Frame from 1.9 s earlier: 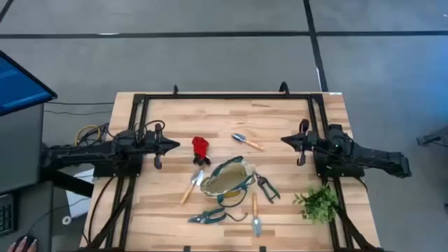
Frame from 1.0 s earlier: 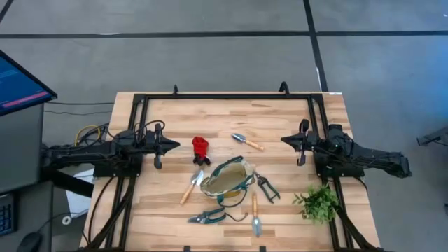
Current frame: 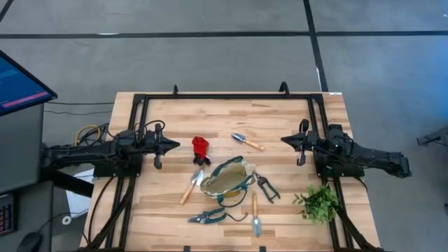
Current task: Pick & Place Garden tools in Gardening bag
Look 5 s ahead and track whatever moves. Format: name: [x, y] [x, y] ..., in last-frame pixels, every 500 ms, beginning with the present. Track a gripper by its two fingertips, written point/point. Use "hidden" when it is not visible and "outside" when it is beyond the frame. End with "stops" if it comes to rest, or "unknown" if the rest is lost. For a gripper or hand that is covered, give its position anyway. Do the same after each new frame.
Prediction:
robot's right gripper: [281, 138]/[281, 138] [281, 138]/[281, 138] [281, 138]/[281, 138] [281, 138]/[281, 138] [281, 138]/[281, 138] [281, 138]/[281, 138] [285, 137]/[285, 137] [280, 141]/[280, 141] [284, 153]/[284, 153] [284, 178]/[284, 178] [278, 187]/[282, 183]

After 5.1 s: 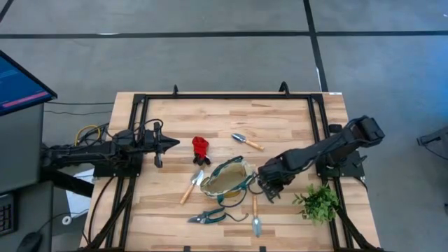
dark narrow snips: [266, 186] [266, 186] [266, 186] [266, 186] [267, 186] [273, 179] [272, 165] [244, 161] [230, 170] [226, 176] [223, 180]
robot's right gripper: [277, 188]/[282, 183] [270, 188]/[274, 184] [270, 194]/[273, 189] [270, 191]/[273, 186] [272, 191]/[273, 189] [284, 182]/[285, 181] [279, 158]/[279, 157] [249, 153]/[249, 152] [238, 162]/[237, 161] [230, 167]/[229, 166] [230, 175]/[230, 174]

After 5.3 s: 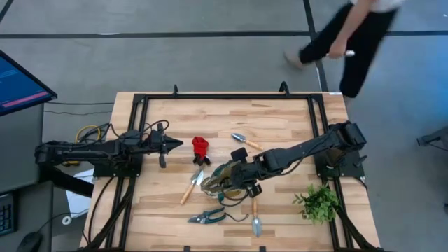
robot's left gripper: [183, 142]/[183, 142] [183, 142]/[183, 142] [183, 142]/[183, 142] [183, 142]/[183, 142] [184, 147]/[184, 147] [184, 149]/[184, 149] [184, 159]/[184, 159] [197, 183]/[197, 183] [201, 194]/[201, 194] [199, 216]/[199, 216] [206, 220]/[204, 225]
robot's right gripper: [237, 174]/[236, 174] [237, 173]/[236, 170] [237, 171]/[234, 164] [248, 171]/[248, 171] [250, 175]/[250, 175] [253, 166]/[253, 166] [256, 154]/[256, 154] [261, 146]/[261, 146] [262, 145]/[262, 145] [262, 150]/[262, 150] [262, 151]/[262, 151]

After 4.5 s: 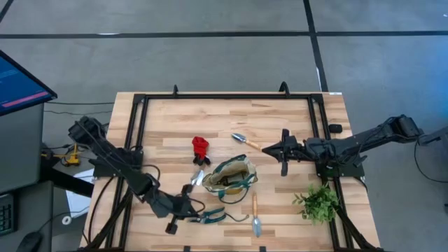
robot's left gripper: [199, 216]/[199, 216] [206, 220]/[204, 225] [216, 217]/[215, 224] [216, 220]/[215, 226] [211, 216]/[211, 217] [217, 220]/[216, 220] [212, 221]/[212, 221] [212, 216]/[212, 223] [216, 218]/[215, 225] [215, 222]/[214, 227] [214, 222]/[214, 224]

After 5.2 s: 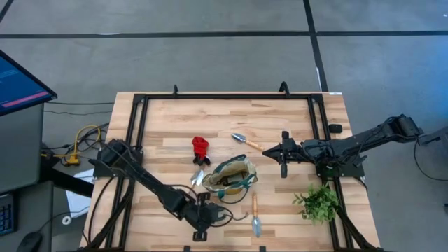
teal pruning shears with strap: [209, 215] [204, 202] [228, 164] [231, 166] [235, 169] [233, 170] [228, 170] [227, 174] [227, 177] stops
robot's left gripper: [214, 219]/[214, 222] [208, 205]/[208, 208] [236, 166]/[236, 169] [249, 165]/[249, 167] [250, 169]/[251, 171] [239, 172]/[240, 174] [231, 178]/[231, 180] [231, 178]/[231, 181] [236, 172]/[236, 173] [225, 155]/[225, 156] [211, 155]/[211, 155]
robot's right gripper: [262, 152]/[262, 152] [262, 152]/[262, 152] [265, 152]/[265, 152] [273, 150]/[273, 150] [278, 145]/[278, 145] stops

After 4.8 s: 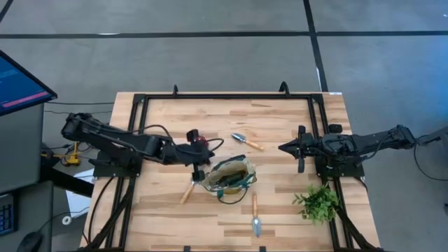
wooden-handled trowel: [247, 142] [247, 142] [247, 142] [247, 142] [247, 142] [250, 139] [256, 133] [261, 128] [263, 127] [256, 130] [249, 133]
robot's left gripper: [214, 154]/[214, 154] [204, 150]/[204, 150] [193, 147]/[193, 147] [193, 147]/[193, 147] [193, 147]/[193, 147] [193, 147]/[193, 147] [193, 147]/[193, 147] [193, 147]/[193, 147] [200, 140]/[201, 143] [214, 130]/[214, 133] [225, 128]/[226, 131]
robot's right gripper: [278, 147]/[278, 147] [276, 148]/[276, 148] [266, 150]/[266, 150] [259, 150]/[260, 147] [258, 150]/[261, 142] [254, 148]/[256, 143] [258, 146]/[259, 144] [268, 136]/[269, 134] [271, 135]/[273, 132] [266, 136]/[268, 134] [260, 139]/[261, 137]

